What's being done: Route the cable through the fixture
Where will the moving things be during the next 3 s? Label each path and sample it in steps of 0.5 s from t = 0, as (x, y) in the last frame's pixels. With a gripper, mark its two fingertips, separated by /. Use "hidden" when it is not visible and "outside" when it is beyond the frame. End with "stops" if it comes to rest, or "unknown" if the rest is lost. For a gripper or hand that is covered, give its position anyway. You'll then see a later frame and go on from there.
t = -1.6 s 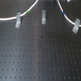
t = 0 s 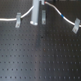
white cable with colored tape: (45, 3) (41, 5) (42, 9) (41, 9) (41, 10) (41, 11) (41, 11)
robot gripper: (43, 5)/(43, 3) (38, 7)/(39, 5) (39, 10)/(40, 8) (38, 10)/(39, 8) (39, 10)/(39, 8) (39, 11)/(39, 9) (39, 11)/(39, 9)

